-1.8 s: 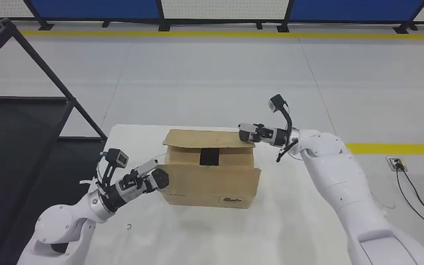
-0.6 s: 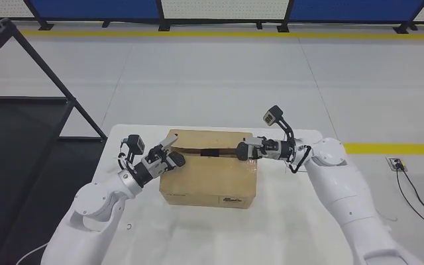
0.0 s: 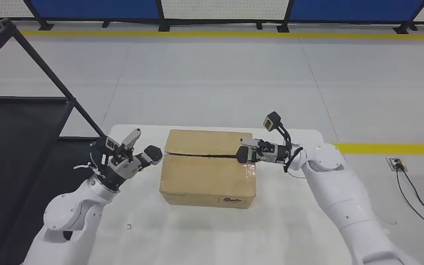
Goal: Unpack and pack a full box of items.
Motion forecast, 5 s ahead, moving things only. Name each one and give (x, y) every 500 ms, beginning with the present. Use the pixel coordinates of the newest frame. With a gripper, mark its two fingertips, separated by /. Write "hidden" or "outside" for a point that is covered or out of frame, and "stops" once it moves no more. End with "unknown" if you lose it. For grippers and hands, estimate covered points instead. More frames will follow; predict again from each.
clear packing tape strip: (132, 167) (132, 167) (132, 167) (132, 167) (132, 166) (129, 163) (121, 161) (117, 161) (116, 154) (115, 142) (128, 135)
robot's left gripper: (160, 150)/(136, 129) (139, 156)/(105, 138) (140, 163)/(114, 141) (154, 169)/(140, 146) (159, 164)/(145, 141) (148, 156)/(127, 135) (136, 155)/(111, 137) (128, 155)/(101, 139) (122, 143)/(88, 128) (126, 133)/(89, 119) (146, 129)/(113, 113)
robot's right gripper: (242, 139)/(238, 154) (240, 141)/(237, 155) (241, 138)/(237, 152) (239, 142)/(235, 157) (238, 145)/(235, 160) (237, 144)/(234, 160) (236, 143)/(233, 159) (236, 142)/(233, 158) (234, 143)/(233, 159) (235, 142)/(234, 159) (238, 141)/(236, 158)

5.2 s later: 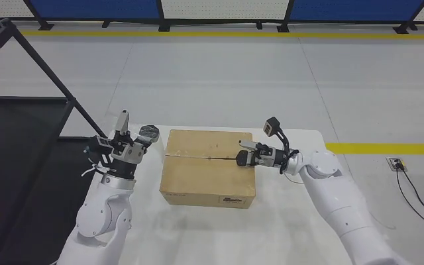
clear packing tape strip: (133, 132) (146, 126) (169, 131) (189, 137) (203, 144) (212, 158) (211, 162) (211, 162) (211, 161) (209, 158) (205, 151)
robot's left gripper: (153, 128)/(122, 112) (171, 130)/(150, 112) (191, 131)/(182, 111) (208, 134)/(207, 115) (221, 140)/(228, 123) (228, 144)/(237, 127) (205, 133)/(201, 116) (170, 135)/(155, 116) (164, 136)/(144, 118) (150, 135)/(124, 117) (129, 140)/(97, 123)
robot's right gripper: (241, 141)/(238, 158) (244, 141)/(240, 159) (245, 141)/(241, 159) (248, 142)/(242, 159) (253, 144)/(246, 161) (256, 145)/(249, 161) (254, 147)/(248, 163) (252, 155)/(251, 167) (245, 158)/(246, 161) (242, 155)/(242, 155) (230, 139)/(230, 139)

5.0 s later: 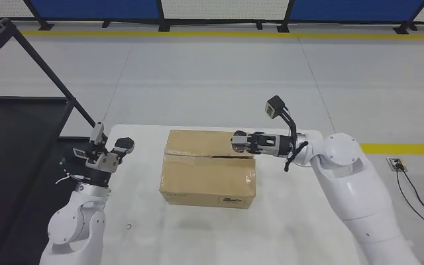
clear packing tape strip: (205, 151) (198, 144) (195, 140) (198, 139) (203, 143) (208, 147) (211, 150) (211, 151) (211, 155) (211, 157) (211, 158)
robot's left gripper: (129, 140)/(97, 123) (121, 144)/(86, 128) (121, 146)/(86, 130) (125, 146)/(91, 130) (145, 145)/(117, 126) (163, 147)/(148, 125) (170, 147)/(163, 123) (176, 148)/(173, 123) (177, 148)/(174, 123) (178, 150)/(176, 125) (178, 151)/(176, 126)
robot's right gripper: (230, 139)/(230, 139) (217, 128)/(217, 128) (212, 123)/(212, 124) (221, 119)/(221, 119) (235, 128)/(235, 128) (244, 135)/(244, 135) (247, 138)/(248, 139) (249, 143)/(249, 143) (252, 148)/(252, 148) (250, 147)/(255, 154) (257, 139)/(264, 152)

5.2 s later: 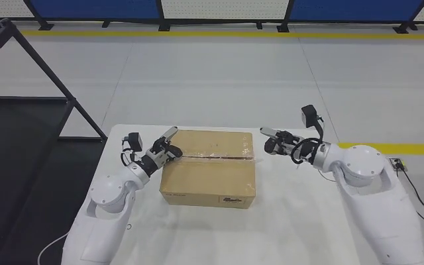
clear packing tape strip: (211, 159) (211, 161) (211, 163) (211, 163) (211, 163) (211, 163) (211, 157) (211, 151) (205, 144) (198, 136) (203, 136)
robot's left gripper: (177, 150)/(174, 126) (177, 150)/(173, 126) (176, 148)/(170, 123) (178, 146)/(172, 122) (179, 146)/(174, 121) (178, 146)/(173, 121) (174, 144)/(167, 119) (170, 143)/(161, 119) (164, 142)/(151, 118) (150, 145)/(131, 121) (153, 146)/(133, 123)
robot's right gripper: (261, 128)/(267, 144) (254, 139)/(254, 139) (244, 144)/(245, 145) (263, 156)/(272, 168) (260, 166)/(270, 177) (254, 168)/(254, 169) (250, 148)/(250, 148) (247, 139)/(247, 139) (234, 135)/(234, 135) (215, 122)/(215, 121) (226, 113)/(226, 113)

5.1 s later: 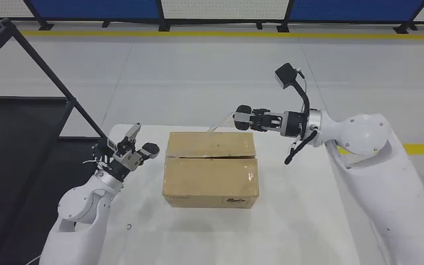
brown cardboard box: (211, 170) (212, 170) (213, 170) (213, 170) (213, 170) (215, 170) (217, 171) stops
clear packing tape strip: (204, 136) (209, 140) (214, 144) (216, 148) (217, 152) (220, 155) (222, 158) stops
robot's left gripper: (156, 147)/(136, 123) (175, 151)/(169, 126) (182, 151)/(181, 126) stops
robot's right gripper: (232, 116)/(233, 116) (249, 127)/(249, 127) (255, 133)/(255, 133) (258, 138)/(258, 138) (261, 144)/(261, 145) (264, 152)/(264, 153) (267, 159)/(267, 159) (268, 160)/(268, 160) (265, 148)/(281, 163) (253, 134)/(266, 147) (245, 138)/(258, 150)

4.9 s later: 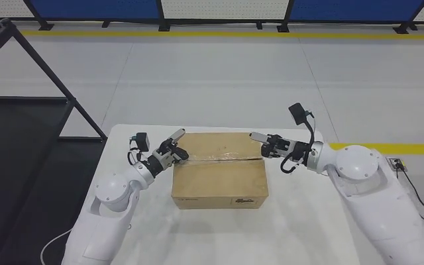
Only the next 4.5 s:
robot's left gripper: (184, 153)/(182, 128) (184, 153)/(183, 129) (184, 154)/(182, 130) (184, 155)/(182, 130) (184, 155)/(182, 131) (184, 155)/(182, 131) (185, 156)/(184, 132) (184, 156)/(184, 133) (184, 156)/(182, 132) (177, 151)/(170, 128)
robot's right gripper: (250, 135)/(263, 148) (217, 145)/(220, 148) (209, 152)/(210, 152) (207, 159)/(208, 160) (217, 157)/(217, 157) (236, 155)/(236, 155) (260, 153)/(260, 153) (264, 156)/(264, 156) (252, 152)/(252, 153) (238, 155)/(238, 155)

